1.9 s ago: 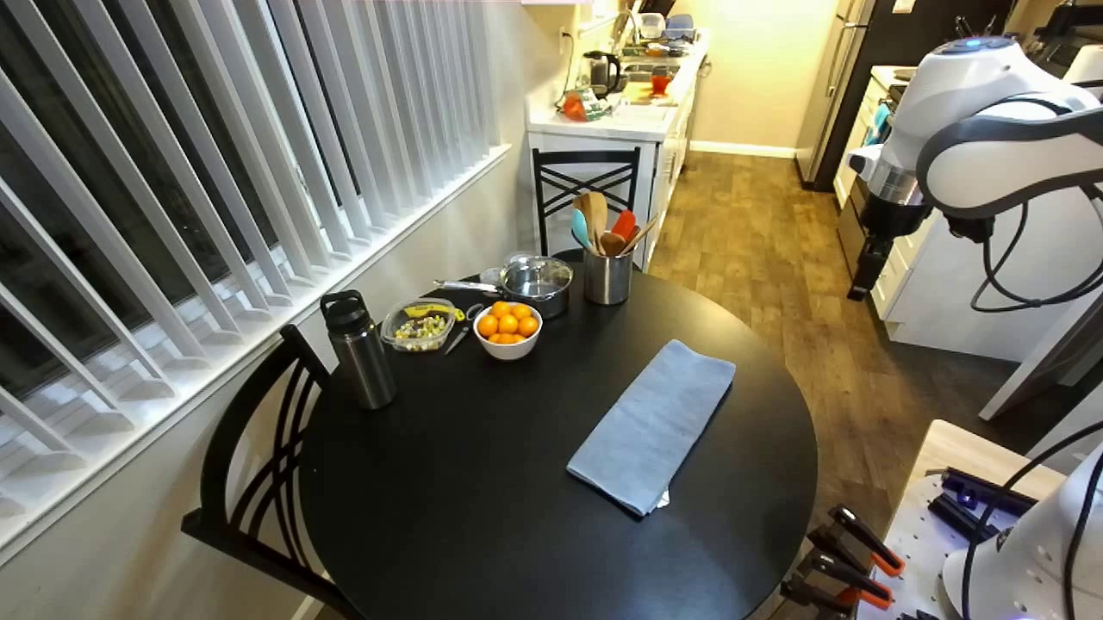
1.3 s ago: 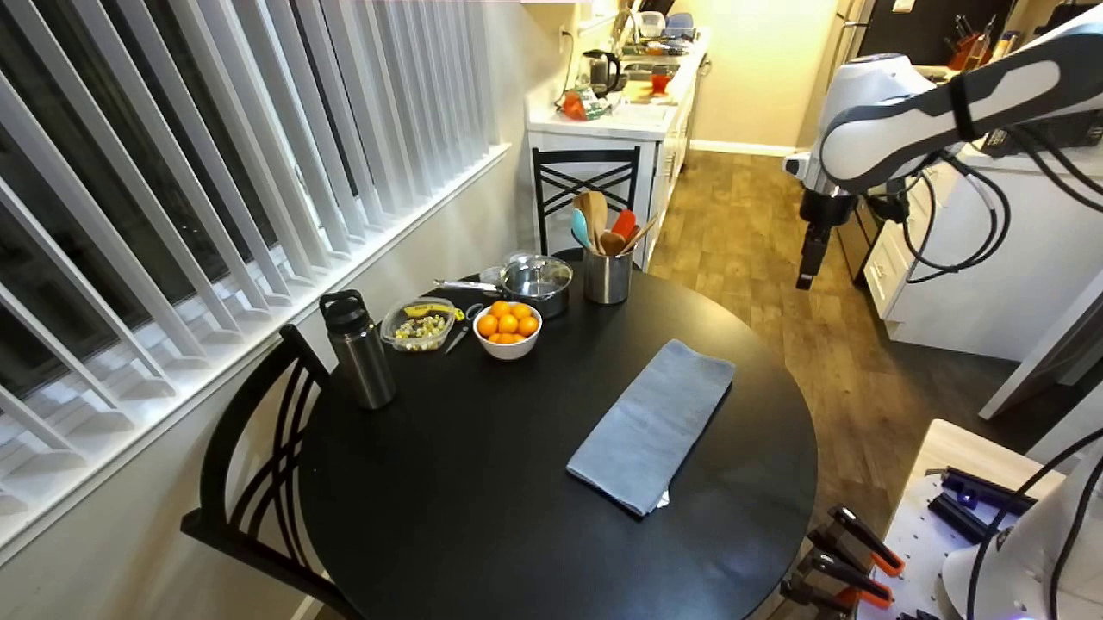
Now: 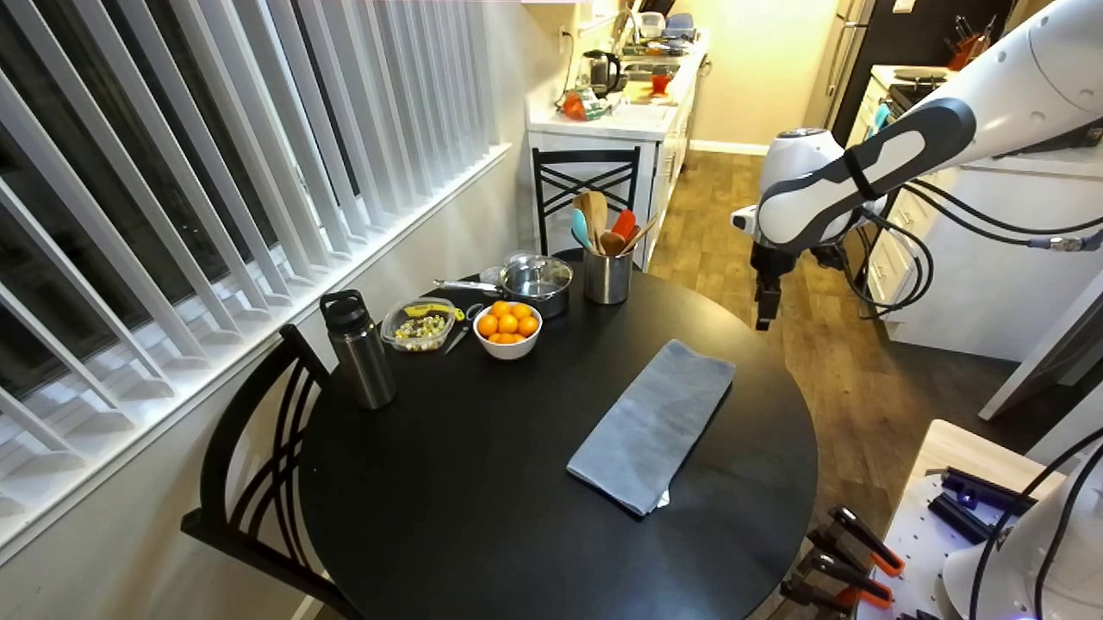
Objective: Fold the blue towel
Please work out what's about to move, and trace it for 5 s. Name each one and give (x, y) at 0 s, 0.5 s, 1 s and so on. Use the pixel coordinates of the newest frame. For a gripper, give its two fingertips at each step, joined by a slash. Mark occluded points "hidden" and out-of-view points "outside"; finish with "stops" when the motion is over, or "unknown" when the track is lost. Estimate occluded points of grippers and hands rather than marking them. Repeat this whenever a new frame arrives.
gripper: (761, 301)/(762, 328) (715, 297)/(718, 317) (706, 326)/(714, 337) (702, 336)/(709, 345) (702, 352)/(706, 360) (707, 355)/(708, 362) (707, 359)/(704, 364) (690, 366)/(687, 372) (698, 366)/(691, 371) (702, 372)/(698, 374) (703, 372)/(702, 372)

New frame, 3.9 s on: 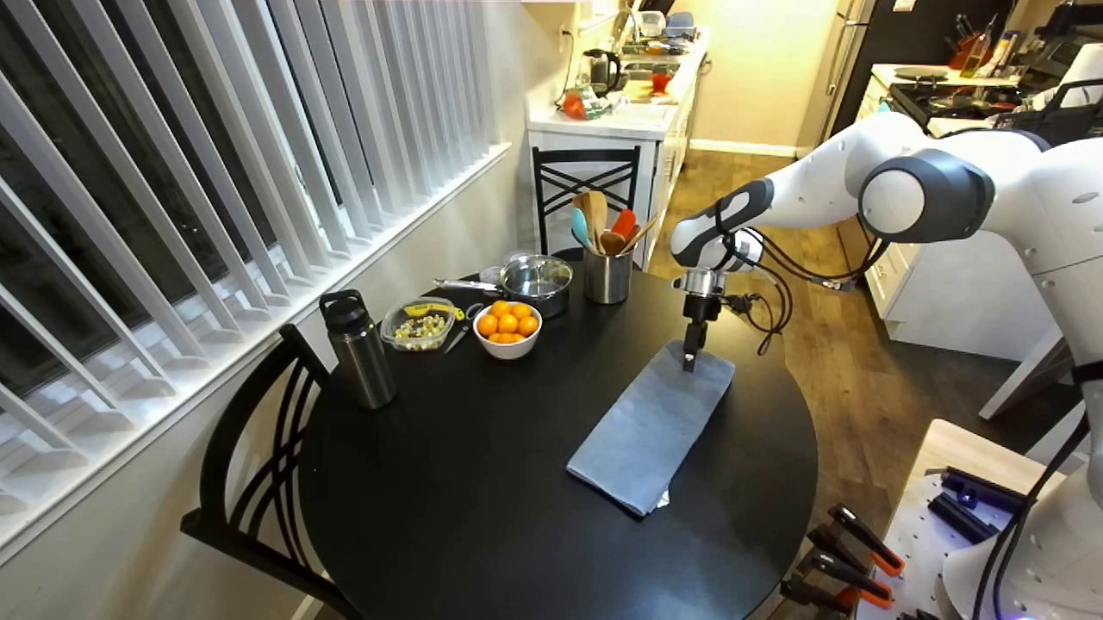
gripper: (696, 366)/(690, 371) (702, 371)/(697, 374) (703, 372)/(702, 373) (711, 357)/(710, 358) (711, 343)/(710, 343) (683, 357)/(683, 359) (665, 382)/(665, 384) (653, 392)/(654, 394) (648, 391)/(649, 393) (643, 391)/(644, 393) (629, 398)/(628, 400)

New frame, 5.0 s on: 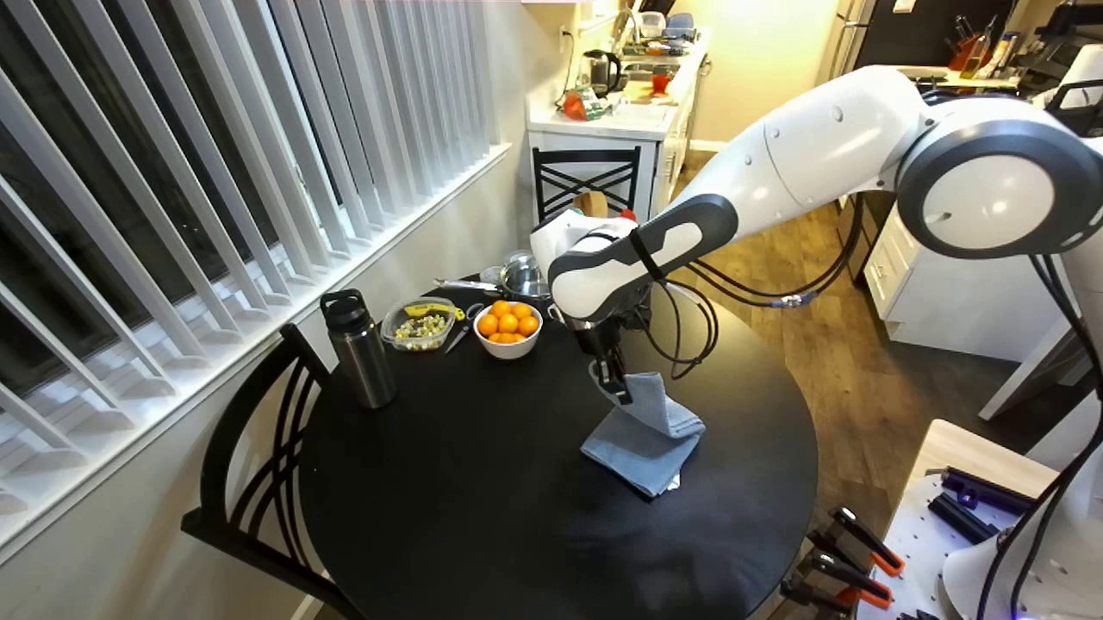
gripper: (629, 398)/(628, 400) (664, 434)/(664, 437) (659, 430)/(659, 433) (650, 412)/(649, 415) (653, 405)/(652, 408) (639, 417)/(637, 420) (633, 429)/(623, 444) (620, 416)/(602, 448) (622, 413)/(609, 451) (640, 418)/(632, 456) (633, 432)/(627, 466)

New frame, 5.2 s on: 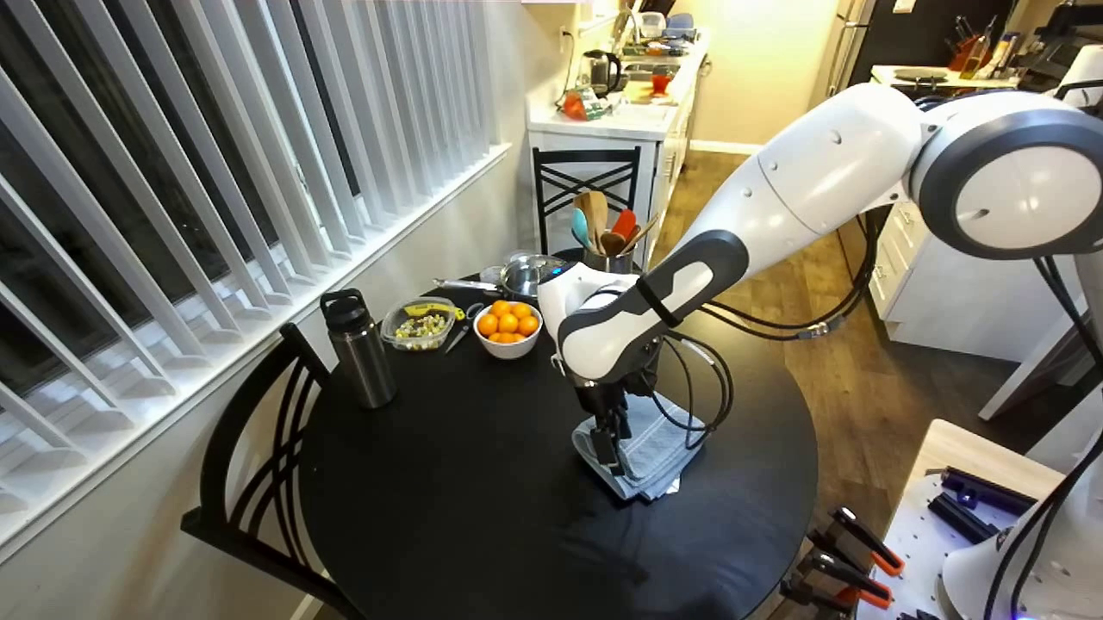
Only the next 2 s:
gripper: (628, 437)/(621, 471) (615, 446)/(607, 479) (585, 467)/(578, 494) (593, 458)/(588, 487) (617, 431)/(607, 466)

